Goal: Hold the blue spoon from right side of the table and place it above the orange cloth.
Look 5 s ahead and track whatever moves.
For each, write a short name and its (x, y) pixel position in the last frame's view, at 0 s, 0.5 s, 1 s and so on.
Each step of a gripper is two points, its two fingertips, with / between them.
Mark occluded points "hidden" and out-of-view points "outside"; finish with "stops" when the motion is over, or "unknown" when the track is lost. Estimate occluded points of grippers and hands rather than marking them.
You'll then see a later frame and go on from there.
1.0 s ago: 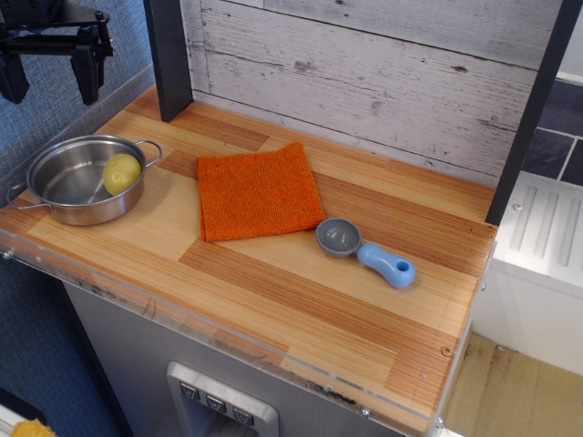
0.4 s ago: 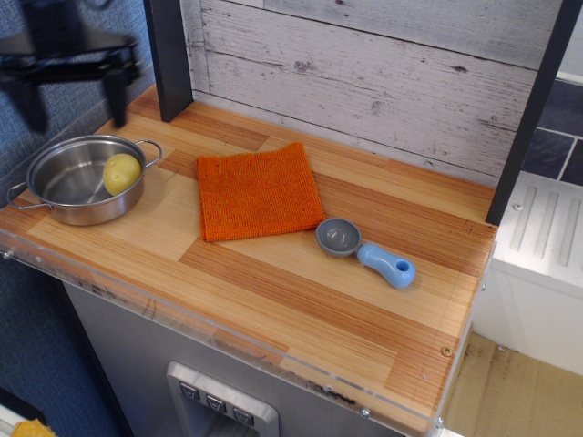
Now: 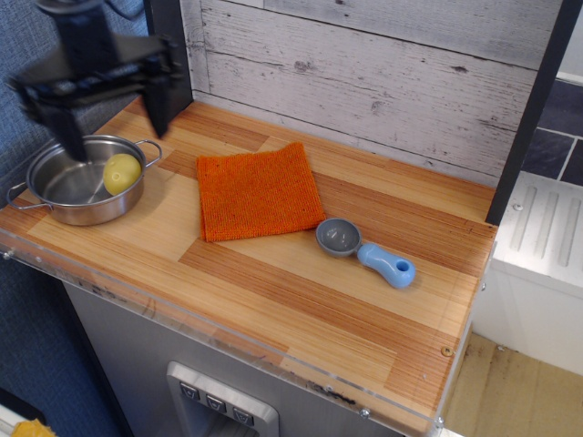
blue-handled spoon with grey bowl: (365, 253) (365, 253) (365, 253) (365, 253) (369, 252) (375, 250) (357, 226) (322, 160) (251, 105) (228, 103) (224, 120)
black robot gripper: (81, 161)/(161, 137) (210, 206)/(275, 165) (312, 248)/(364, 204) (365, 286)/(408, 241) (382, 287)/(414, 252) (388, 279)/(402, 263) (369, 255)/(384, 237) (332, 186)/(346, 170) (261, 131)/(274, 117) (239, 127)/(253, 113) (232, 143)/(247, 128)

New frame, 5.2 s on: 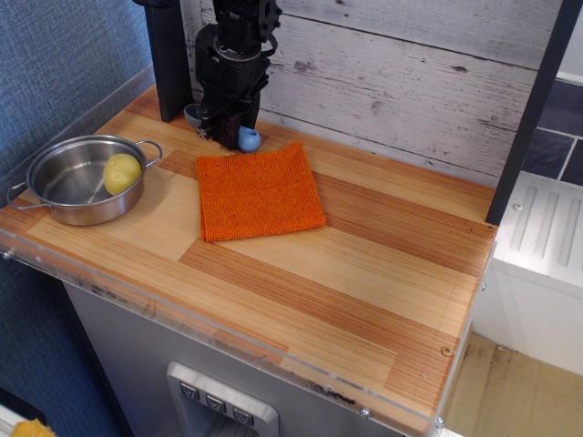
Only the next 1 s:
black robot gripper: (230, 149)/(244, 134) (224, 159)/(249, 133) (217, 156)/(252, 125)

